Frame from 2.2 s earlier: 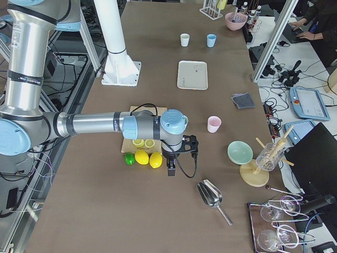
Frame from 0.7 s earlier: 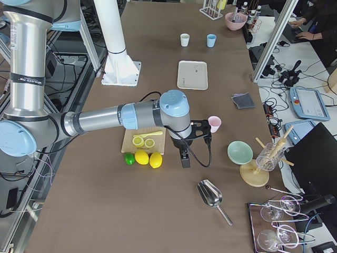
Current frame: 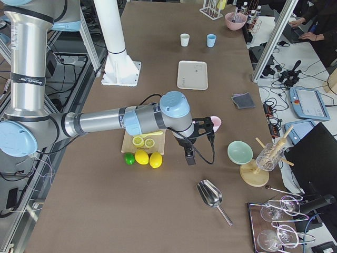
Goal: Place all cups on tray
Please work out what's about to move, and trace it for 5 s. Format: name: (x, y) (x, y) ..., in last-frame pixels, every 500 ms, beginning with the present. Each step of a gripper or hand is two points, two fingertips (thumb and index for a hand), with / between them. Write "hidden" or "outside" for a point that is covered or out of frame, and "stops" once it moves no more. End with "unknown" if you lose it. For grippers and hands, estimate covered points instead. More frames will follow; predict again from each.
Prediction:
white cup: (185, 40) (185, 40) (185, 40) (185, 40) (185, 41) (186, 48) (187, 55) (186, 59) stops
robot's left gripper: outside/(194, 1) (190, 14)/(188, 17) (187, 28)/(186, 31) (186, 34)/(186, 37) (186, 38)/(186, 38) (190, 42)/(190, 42) (187, 54)/(187, 54) (186, 57)/(186, 58) (191, 45)/(190, 50) (194, 22)/(191, 28) (193, 18)/(190, 24)
robot's right gripper: (191, 142)/(193, 160) (195, 130)/(195, 146) (196, 128)/(196, 143) (196, 128)/(196, 143) (197, 127)/(197, 142) (196, 129)/(197, 144) (197, 130)/(197, 146) (197, 130)/(197, 145) (203, 128)/(204, 143) (207, 123)/(208, 136) (211, 119)/(213, 131)

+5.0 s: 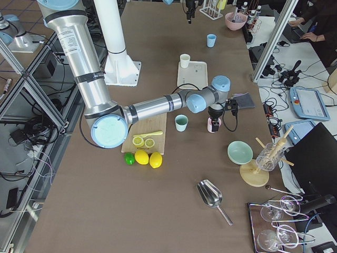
pink cup: (214, 124) (214, 124) (214, 124) (215, 119) (214, 108) (210, 96) (205, 84) (203, 80) stops
robot's left gripper: (193, 18)/(190, 24) (193, 19)/(190, 24) (193, 19)/(190, 24) (194, 20)/(190, 25) (194, 21)/(191, 26) (194, 21)/(191, 26) (194, 21)/(191, 27) (198, 22)/(195, 27) (208, 22)/(206, 27) (213, 26)/(213, 32) (213, 33)/(212, 38)
robot's right gripper: (211, 119)/(212, 131) (214, 122)/(215, 132) (211, 127)/(212, 132) (214, 123)/(214, 124) (214, 103)/(214, 104) (203, 84)/(203, 84) (201, 80)/(200, 82) (205, 75)/(202, 83) (204, 73)/(201, 82) (199, 81)/(198, 93) (193, 89)/(193, 101)

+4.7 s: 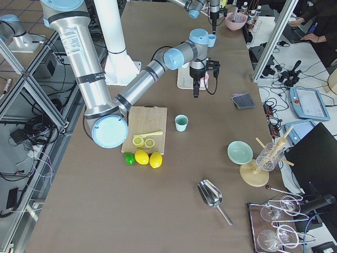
blue cup: (211, 41) (212, 40) (212, 39) (205, 48) (201, 56) (199, 61) stops
robot's left gripper: (214, 29)/(213, 34) (211, 36)/(211, 40) (211, 38)/(211, 38) (208, 41)/(208, 41) (198, 57)/(198, 57) (199, 59)/(199, 60) (204, 47)/(204, 52) (204, 22)/(202, 27) (203, 19)/(201, 24) stops
robot's right gripper: (197, 85)/(196, 97) (191, 92)/(191, 104) (187, 101)/(187, 114) (183, 110)/(184, 124) (184, 113)/(184, 126) (185, 112)/(185, 125) (185, 112)/(186, 126) (186, 110)/(186, 123) (185, 116)/(185, 127) (184, 113)/(184, 123) (182, 118)/(182, 129)

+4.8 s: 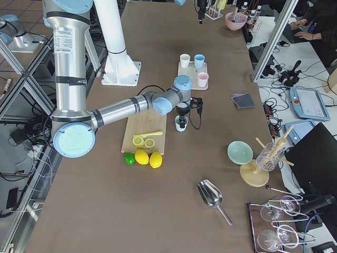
green cup: (181, 123) (181, 123) (181, 121) (181, 115) (183, 100) (186, 85) (187, 77) stops
hand on the left: (293, 30)/(289, 24) (296, 29)/(293, 26) (299, 29)/(295, 27) (300, 30)/(297, 28) (302, 30)/(297, 29) stops
hand on the right: (301, 33)/(295, 35) (302, 36)/(296, 38) (303, 40)/(298, 42) (302, 44)/(299, 47) stops
robot's left gripper: (203, 19)/(200, 24) (203, 19)/(200, 24) (203, 19)/(200, 24) (203, 19)/(200, 24) (203, 20)/(200, 25) (203, 20)/(200, 25) (203, 20)/(200, 25) (204, 15)/(201, 20) outside/(196, 4) outside outside
robot's right gripper: (183, 117)/(182, 127) (181, 122)/(180, 132) (179, 126)/(179, 128) (184, 111)/(184, 112) (187, 86)/(187, 87) (185, 77)/(185, 78) (188, 74)/(186, 79) (198, 73)/(196, 83) (200, 111)/(202, 125) (175, 153)/(177, 171) (166, 168)/(166, 187)

